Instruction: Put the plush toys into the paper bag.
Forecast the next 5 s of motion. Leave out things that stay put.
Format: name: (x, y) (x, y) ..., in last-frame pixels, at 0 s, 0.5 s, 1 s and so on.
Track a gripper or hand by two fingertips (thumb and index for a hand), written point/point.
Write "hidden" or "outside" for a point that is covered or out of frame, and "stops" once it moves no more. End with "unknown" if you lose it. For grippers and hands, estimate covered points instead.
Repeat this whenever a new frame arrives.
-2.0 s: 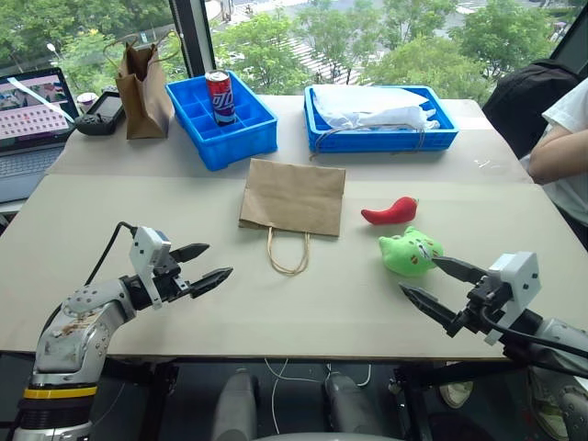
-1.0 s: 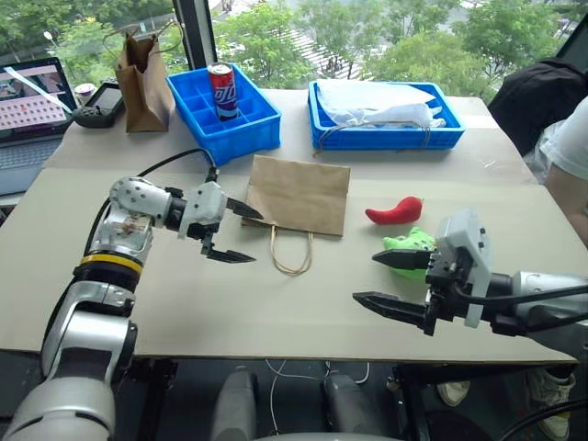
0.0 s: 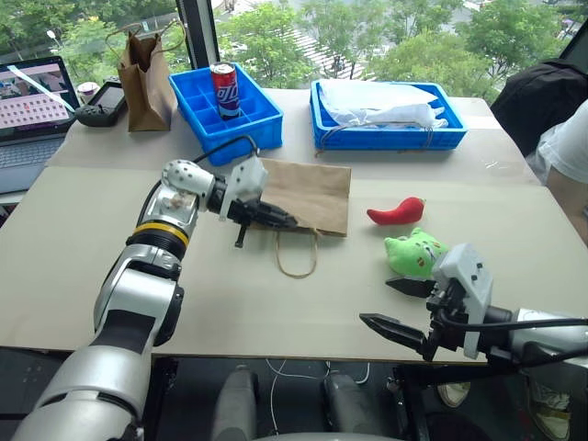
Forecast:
brown paper bag: (299, 198) (308, 227) (313, 236) (312, 241) (311, 226) (312, 222) (312, 207) (310, 206) (313, 206) (324, 216) (325, 214)
green plush cat: (415, 254) (407, 250) (412, 251) (409, 251) (410, 251) (410, 251) (413, 252) (410, 250) (408, 251) (479, 180) (355, 217)
left gripper: (297, 220)/(296, 225) (330, 202)/(329, 205) (347, 202)/(345, 205) (337, 152)/(335, 155) (325, 109)/(324, 113) (322, 100)/(321, 104) (327, 114)/(325, 118) (338, 134)/(336, 137) (345, 137)/(344, 141) (369, 142)/(367, 145) (372, 137)/(370, 141)
right gripper: (385, 282)/(359, 315) (346, 266)/(341, 269) (332, 245)/(327, 248) (319, 260)/(315, 263) (320, 260)/(317, 264) (321, 260)/(318, 264) (360, 214)/(338, 225) (441, 224)/(405, 232) (424, 248)/(405, 255) (491, 177)/(481, 182) (368, 214)/(358, 220)

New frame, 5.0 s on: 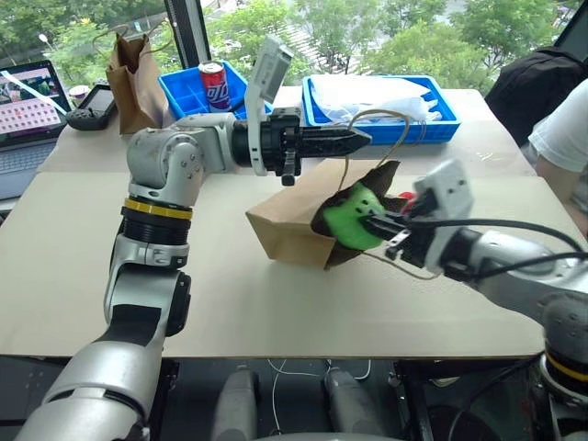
green plush cat: (355, 217) (339, 215) (327, 219) (322, 222) (322, 220) (324, 221) (326, 223) (325, 220) (326, 217) (321, 216) (315, 215)
red plush chili pepper: (393, 207) (398, 207) (400, 208) (392, 203) (393, 198) (379, 218) (366, 238) (357, 234) (355, 232) (345, 225) (336, 218)
left gripper: (372, 137)/(370, 141) (362, 153)/(361, 156) (361, 172)/(359, 175) (359, 170)/(357, 173) (349, 168)/(347, 171) (353, 168)/(351, 170) (357, 167)/(355, 170) (356, 165)/(354, 168) (355, 164)/(353, 166) (343, 156)/(342, 159) (332, 148)/(331, 151)
right gripper: (368, 214)/(358, 220) (379, 209)/(357, 222) (412, 198)/(375, 214) (413, 192)/(390, 198) (401, 198)/(391, 202) (379, 214)/(370, 219) (357, 231)/(350, 236) (364, 216)/(347, 223) (390, 198)/(356, 210) (384, 208)/(362, 216) (379, 218)/(368, 222)
human hand: outside outside outside outside (462, 379)/(446, 379) (448, 382)/(431, 381) (435, 385)/(416, 384) stops

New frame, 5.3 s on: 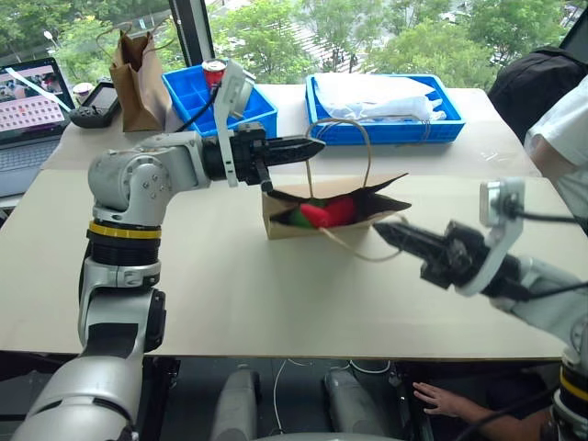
brown paper bag: (331, 209) (336, 211) (335, 209) (334, 217) (333, 223) (335, 225) (332, 222) (333, 223) (335, 223) (338, 223) (334, 239)
green plush cat: (311, 215) (318, 218) (320, 221) (323, 227) (323, 231) (325, 232) (322, 230) hidden hidden hidden hidden
red plush chili pepper: (330, 213) (324, 194) (322, 198) (321, 206) (322, 211) (324, 212) (321, 209) (322, 209) hidden hidden hidden
left gripper: (325, 143)/(324, 146) (322, 129)/(321, 132) (313, 121)/(312, 123) (302, 134)/(301, 137) (301, 152)/(300, 155) (257, 152)/(264, 173) (264, 189)/(274, 220) (280, 203)/(296, 232) (284, 202)/(294, 221) (288, 202)/(293, 211) (283, 211)/(285, 214)
right gripper: (376, 223)/(372, 226) (371, 171)/(368, 174) (380, 157)/(377, 161) (389, 155)/(387, 159) (398, 175)/(395, 178) (453, 165)/(448, 169) (385, 249)/(379, 254) (339, 225)/(334, 229) (363, 243)/(359, 246) (388, 260)/(383, 263) (418, 270)/(413, 273)
human hand: (432, 386)/(413, 384) (432, 386)/(414, 384) (409, 385)/(396, 385) outside (514, 371)/(504, 379) outside outside outside outside outside (567, 183)/(559, 192)

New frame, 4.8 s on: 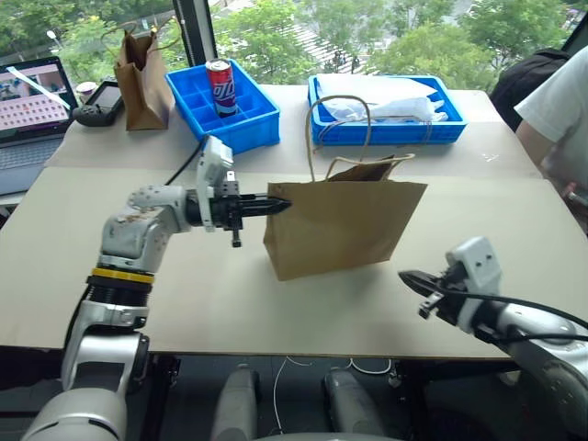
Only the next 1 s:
brown paper bag: (340, 223) (325, 263) (320, 271)
left gripper: (290, 201)/(292, 204) (273, 226)/(274, 229) (259, 242)/(262, 245)
right gripper: (402, 271)/(398, 274) (441, 268)/(436, 271) (442, 261)/(437, 264)
human hand: (571, 185)/(563, 195) (561, 180)/(553, 188) (561, 183)/(554, 189)

